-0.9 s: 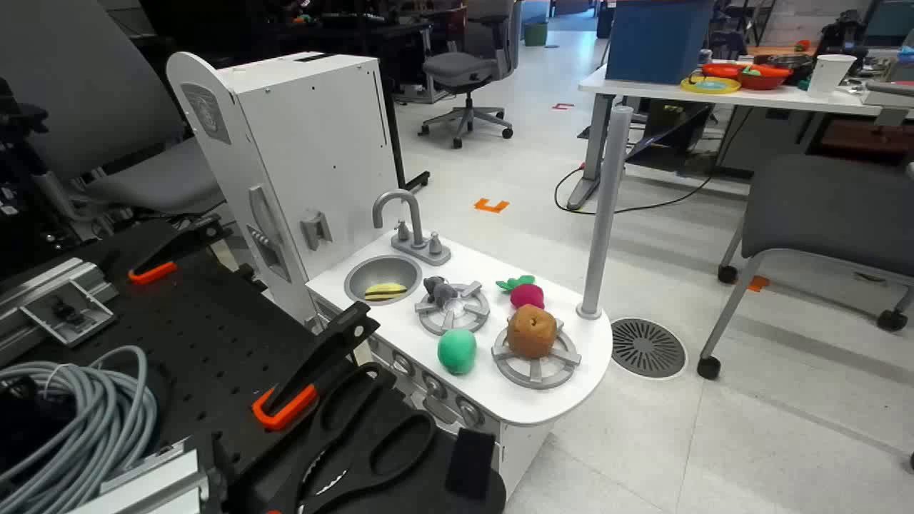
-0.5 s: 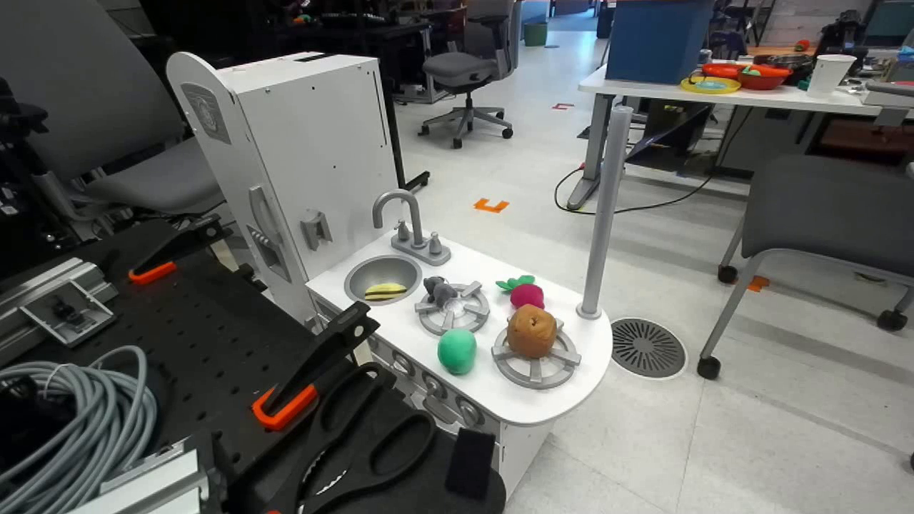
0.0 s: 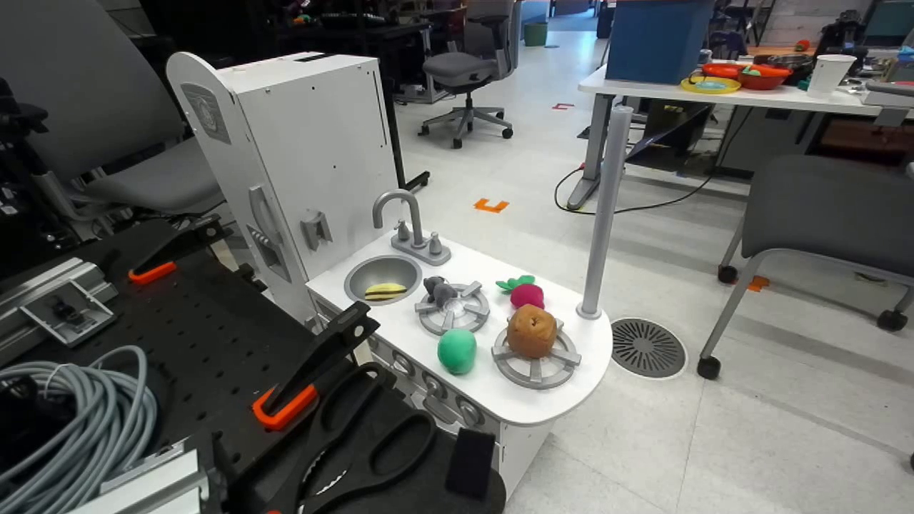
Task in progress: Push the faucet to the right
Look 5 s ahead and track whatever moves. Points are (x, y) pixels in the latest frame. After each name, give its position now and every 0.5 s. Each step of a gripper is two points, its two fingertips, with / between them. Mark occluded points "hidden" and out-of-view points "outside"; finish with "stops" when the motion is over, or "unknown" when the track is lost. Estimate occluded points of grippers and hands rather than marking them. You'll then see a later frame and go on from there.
gray toy faucet: (400, 216) (400, 216) (400, 216) (400, 216) (400, 216) (402, 216) (403, 217) (407, 220) (413, 222) stops
black robot gripper: outside (280, 116)/(236, 106) (318, 153)/(285, 139) (358, 194)/(338, 176) (382, 216)/(368, 196) (392, 221)/(379, 202) (401, 226)/(390, 208) (410, 231)/(400, 212) (421, 236)/(409, 218) (435, 237)/(433, 217) (451, 232)/(475, 209)

